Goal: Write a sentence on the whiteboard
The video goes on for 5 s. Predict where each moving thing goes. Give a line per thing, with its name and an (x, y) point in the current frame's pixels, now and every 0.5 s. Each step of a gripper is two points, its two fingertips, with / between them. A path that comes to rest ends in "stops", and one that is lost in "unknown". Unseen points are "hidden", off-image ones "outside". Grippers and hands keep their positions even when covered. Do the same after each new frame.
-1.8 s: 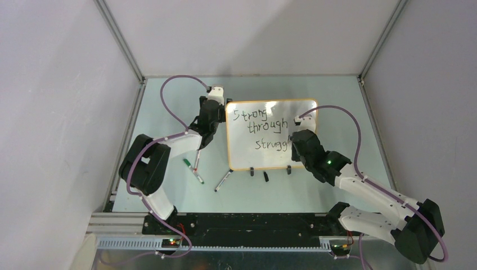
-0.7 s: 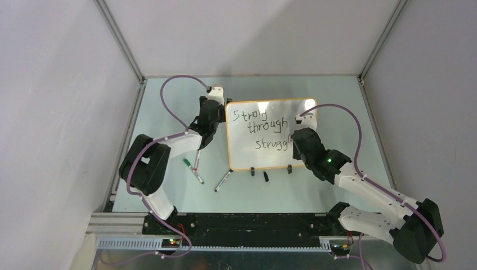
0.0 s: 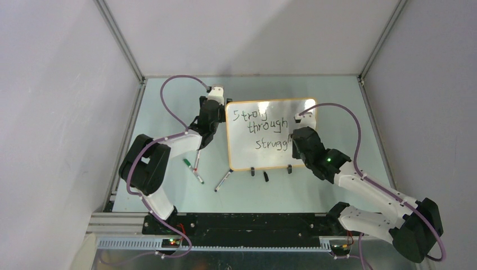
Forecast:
white marker with black tip: (297, 139) (296, 140) (297, 141) (299, 141) (298, 140) (296, 140) (298, 141) (306, 142) (308, 140) stops

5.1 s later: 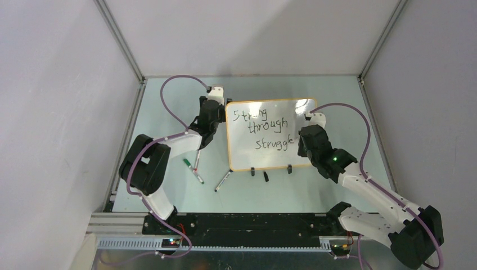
white marker with black tip: (306, 138) (305, 138) (305, 140) (306, 143) (304, 148) (302, 153) (294, 158) (296, 158) (302, 156) (309, 151) (316, 151)
robot's left gripper: (213, 107)/(229, 108) (213, 107)/(229, 108) (213, 107)/(229, 108) (213, 107)/(229, 108) (213, 107)/(229, 108) (210, 109)/(228, 110) (174, 112)/(194, 105) (189, 137)/(205, 127) (228, 163)/(240, 155) (253, 171)/(262, 167) (259, 175)/(269, 172)
robot's right gripper: (301, 143)/(303, 143) (300, 144)/(301, 144) (301, 146)/(301, 146) (303, 148)/(304, 148) (300, 149)/(301, 149) (298, 149)/(299, 149) (289, 155)/(290, 155) (291, 153)/(292, 153) (299, 151)/(300, 151) (308, 150)/(309, 151) (317, 151)/(318, 151)

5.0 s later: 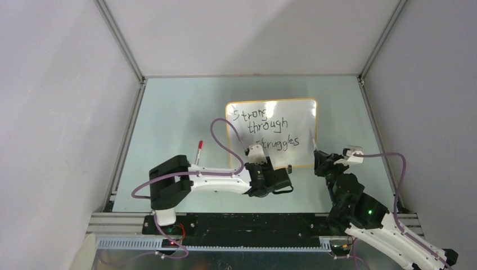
white marker with black tip: (317, 151) (317, 151) (317, 151) (312, 155) (302, 162) (284, 163) (280, 156) (271, 165) (263, 177) (259, 180) (256, 180)
robot's left gripper: (259, 176)/(269, 173) (260, 176)/(269, 174) (262, 174)/(266, 173) (257, 174)/(257, 174) (243, 159)/(243, 159) (233, 153)/(233, 153) (217, 157)/(217, 157) (231, 159)/(231, 159) (239, 176)/(239, 176) (241, 179)/(241, 179) (241, 179)/(241, 179)
robot's right gripper: (317, 151)/(318, 151) (318, 151)/(319, 151) (318, 151)/(319, 151) (317, 151)/(318, 152) (299, 163)/(300, 162) (272, 172)/(273, 171) (280, 158)/(281, 158) (268, 170)/(268, 169) (261, 177)/(262, 176) (258, 178)/(259, 178) (257, 179)/(257, 178)

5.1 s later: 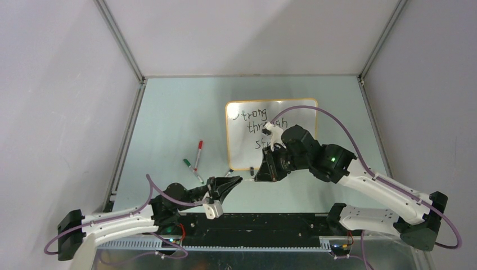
white marker with black tip: (255, 180) (253, 180) (251, 180) (249, 179) (248, 176) (250, 170) hidden hidden (293, 169) (299, 168) (300, 168)
robot's left gripper: (241, 179)/(241, 179) (241, 180)/(241, 180) (241, 181)/(241, 181) (240, 180)/(240, 180) (241, 178)/(243, 184) (234, 169)/(241, 182) (229, 165)/(240, 175) (223, 178)/(236, 174) (231, 184)/(239, 176) (229, 185)/(235, 178) (234, 184)/(238, 178)
robot's right gripper: (256, 178)/(257, 178) (255, 178)/(256, 177) (253, 178)/(253, 177) (245, 178)/(246, 178) (245, 178)/(246, 177) (264, 182)/(265, 181) (283, 172)/(285, 172) (286, 173)/(287, 173) (294, 169)/(295, 168) (299, 167)/(300, 167) (300, 167)/(301, 167)

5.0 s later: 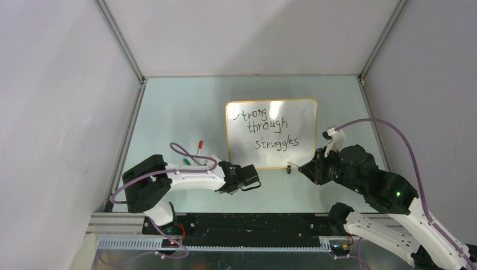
white marker with black tip: (300, 169) (299, 168) (298, 168) (299, 168) (301, 167) (302, 167) (301, 167) (285, 173) (271, 177) (264, 179) (261, 181)
robot's left gripper: (233, 184)/(237, 179) (232, 181)/(232, 180) (222, 188)/(228, 180) (231, 182)/(238, 173) (232, 181)/(238, 173) (235, 179)/(237, 177) (225, 182)/(225, 182) (235, 179)/(235, 180) (245, 180)/(245, 181) stops
robot's right gripper: (300, 167)/(301, 167) (300, 168)/(301, 168) (298, 167)/(298, 167) (298, 167)/(299, 166) (301, 166)/(302, 166) (302, 166)/(303, 165) (302, 166)/(303, 166) (284, 171)/(285, 171) (269, 177)/(270, 177) (262, 177)/(263, 177) (261, 181)/(262, 181)

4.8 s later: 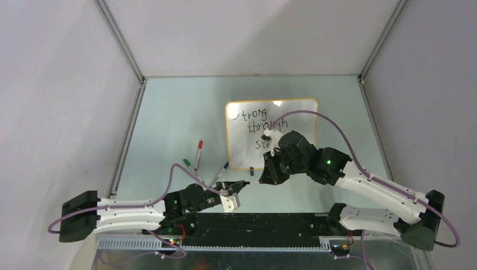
white marker with black tip: (262, 181) (261, 182) (260, 183) (258, 184) (259, 184) hidden hidden hidden (248, 172) (230, 176) (230, 178)
black marker cap: (246, 183) (245, 183) (245, 183) (244, 184) (248, 188) hidden hidden hidden (244, 171) hidden (229, 168)
robot's left gripper: (245, 183)/(245, 183) (245, 182)/(245, 183) (245, 182)/(245, 183) (246, 183)/(246, 184) (252, 188)/(252, 188) (271, 198)/(271, 198) (270, 200)/(270, 200) (258, 188)/(258, 188) (207, 163)/(225, 167) (176, 165)/(194, 162) (179, 164)/(199, 162)
robot's right gripper: (261, 180)/(262, 180) (260, 182)/(261, 181) (260, 182)/(261, 181) (255, 182)/(256, 182) (256, 186)/(257, 186) (271, 196)/(272, 196) (270, 200)/(271, 199) (261, 187)/(262, 186) (245, 164)/(246, 164) (216, 160)/(222, 157) (236, 136)/(253, 132)

